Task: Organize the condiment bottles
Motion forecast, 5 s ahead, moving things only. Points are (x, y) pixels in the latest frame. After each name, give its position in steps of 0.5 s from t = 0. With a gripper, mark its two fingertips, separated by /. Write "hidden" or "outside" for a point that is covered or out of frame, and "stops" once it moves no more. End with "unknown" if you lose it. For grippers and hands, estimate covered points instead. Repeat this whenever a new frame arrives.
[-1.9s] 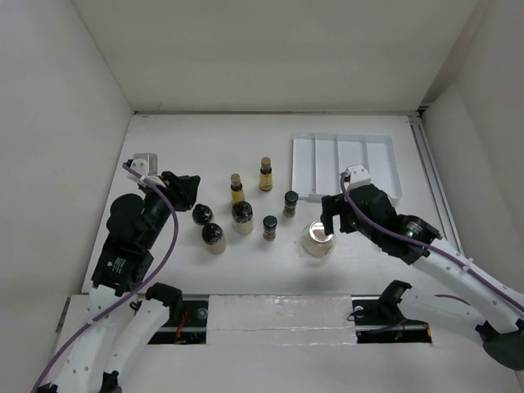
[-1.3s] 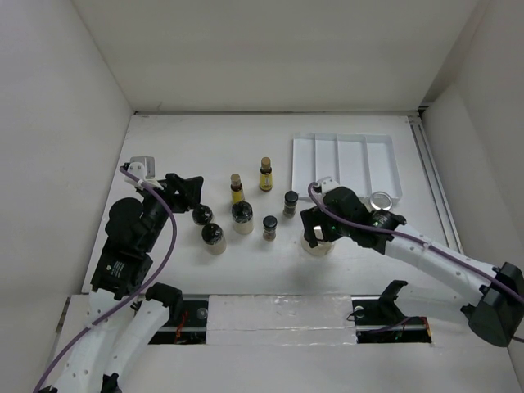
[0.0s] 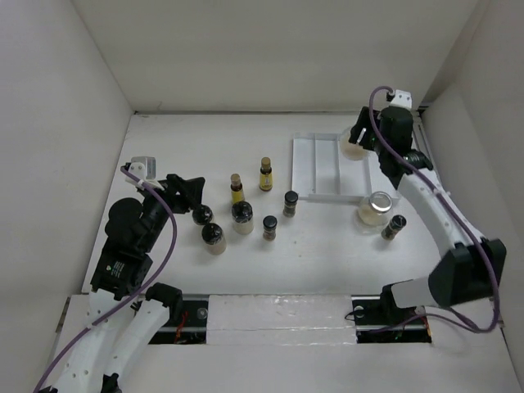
glass jar with silver lid: (375, 210) (375, 210) (375, 210) (375, 210) (375, 210) (372, 208) (368, 193) (357, 180) (356, 176) stops
robot's right gripper: (352, 129)/(373, 134) (351, 134)/(369, 140) (348, 122)/(371, 129) (361, 164)/(387, 173) (371, 188)/(397, 198) (367, 194)/(387, 202) (364, 173)/(385, 181) (353, 163)/(372, 170) (347, 148)/(371, 157) (264, 157)/(284, 149) (257, 161)/(267, 157)

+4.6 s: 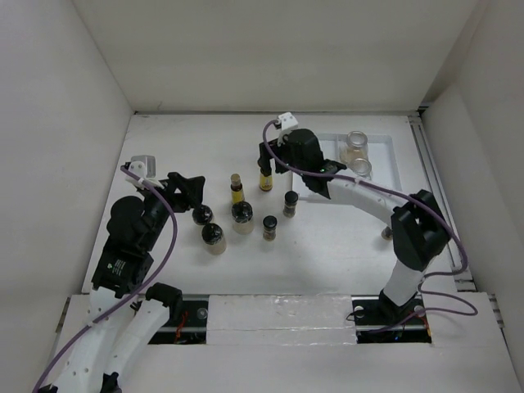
yellow-label bottle: (266, 174) (268, 174) (281, 165) (310, 132) (307, 138) (306, 140) (306, 140) (306, 140) hidden (306, 140) (306, 140)
yellow-label bottle: (237, 191) (237, 191) (237, 191) (237, 191) (237, 191) (237, 191) (237, 191) (236, 189) (271, 156) (303, 156) (306, 159)
robot's right gripper: (259, 161)/(279, 152) (258, 162)/(267, 158) (270, 154)/(277, 152) (308, 120)/(316, 119) (302, 126)/(315, 125) (303, 113)/(306, 112) (230, 184)/(248, 171) (230, 178)/(235, 174) (264, 143)/(272, 140) (304, 140)/(312, 139) (295, 143)/(317, 140)

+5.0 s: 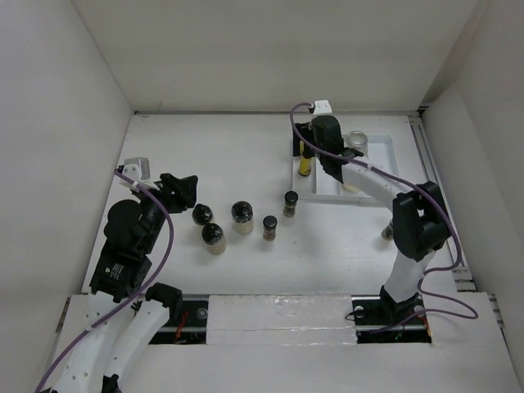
black-capped bottle of pale powder: (242, 218) (242, 218) (241, 217) (245, 205) (250, 188) (283, 150) (331, 132) (332, 138) stops
robot's left gripper: (176, 178)/(195, 176) (174, 176)/(182, 175) (173, 177)/(185, 174) (175, 177)/(187, 175) (175, 177)/(188, 175) (176, 177)/(188, 175) (176, 177)/(188, 175) (175, 177)/(188, 175) (171, 178)/(194, 174) (146, 183)/(167, 173) (136, 187)/(157, 176)
robot's right gripper: (295, 143)/(317, 140) (239, 185)/(253, 175) (235, 214)/(246, 204) (233, 203)/(239, 199) (233, 196)/(235, 195) (304, 117)/(307, 116) (335, 119)/(338, 119) (333, 122)/(336, 122) (327, 117)/(345, 117) (229, 169)/(239, 158) (193, 213)/(203, 198)

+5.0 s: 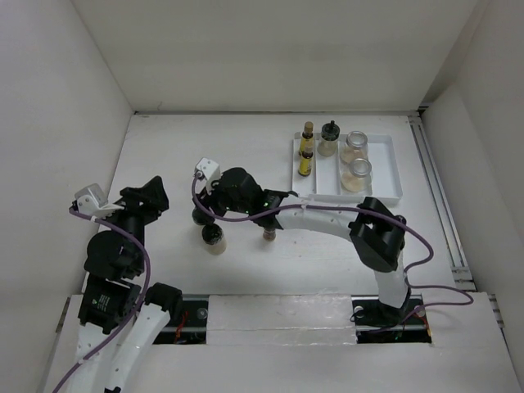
black-capped bottle of pale powder: (204, 219) (201, 217) (230, 167) (309, 149) (336, 153) (331, 160) stops
black-capped bottle of brown spice: (214, 238) (214, 238) (214, 238) (214, 238) (214, 238) (214, 238) (214, 238) (214, 238) (214, 238) (231, 202) (293, 138)
robot's left gripper: (136, 187)/(157, 176) (139, 186)/(160, 176) (140, 186)/(161, 177) (143, 186)/(164, 177) (145, 185)/(165, 177) (145, 185)/(166, 177) stops
robot's right gripper: (193, 213)/(203, 198) (191, 208)/(195, 203) (214, 164)/(220, 160) (327, 119)/(334, 119) (335, 136)/(342, 137) (332, 139)/(338, 140) (325, 123)/(335, 123) (221, 218)/(233, 195) (205, 233)/(213, 216) (205, 220)/(208, 214) (329, 102)/(337, 101)

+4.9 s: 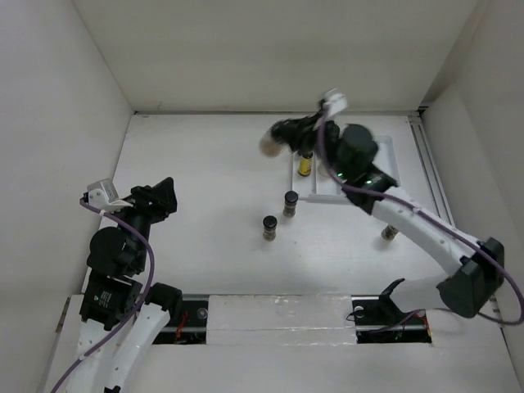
black-capped bottle of brown spice: (276, 138) (378, 134) (388, 140) (380, 142) stops
small black-lidded spice shaker: (393, 228) (393, 228) (393, 228) (393, 228) (393, 228) (393, 228) (392, 227) (385, 216) (348, 187) (332, 176) (331, 176)
robot's left gripper: (149, 185)/(169, 177) (150, 185)/(171, 178) (150, 185)/(170, 178) (149, 185)/(171, 178) (160, 182)/(184, 178) (169, 182)/(195, 180) (164, 185)/(189, 184) (159, 186)/(185, 185) (165, 184)/(191, 182) (169, 183)/(194, 180) (170, 182)/(195, 178)
robot's right gripper: (282, 123)/(288, 120) (393, 118)/(399, 121) (401, 124)/(406, 127) (387, 122)/(400, 128) (399, 123)/(419, 135) (399, 191)/(422, 208) (388, 212)/(407, 224) (385, 214)/(397, 220) (348, 172)/(360, 174) (327, 169)/(338, 170) (322, 170)/(340, 171)

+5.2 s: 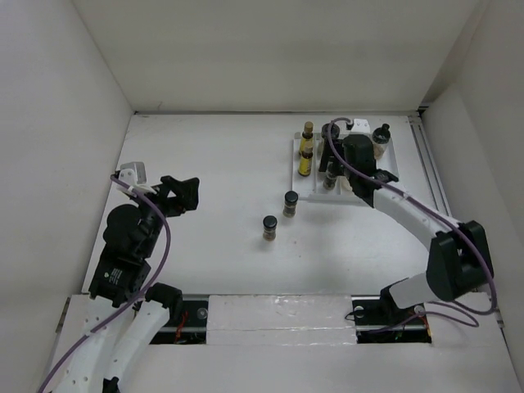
small black-lidded spice shaker: (290, 204) (290, 204) (288, 204) (332, 176) (393, 139) (386, 155) (383, 159) (383, 159) hidden (383, 159) (383, 159)
robot's right gripper: (322, 158)/(347, 160) (276, 198)/(301, 189) (277, 200)/(295, 194) (297, 166)/(309, 164) (396, 134)/(408, 139) (387, 148)/(397, 152) (382, 145)/(400, 153) (376, 127)/(376, 127) (254, 216)/(273, 198) (263, 229)/(272, 222) (295, 178)/(308, 173)

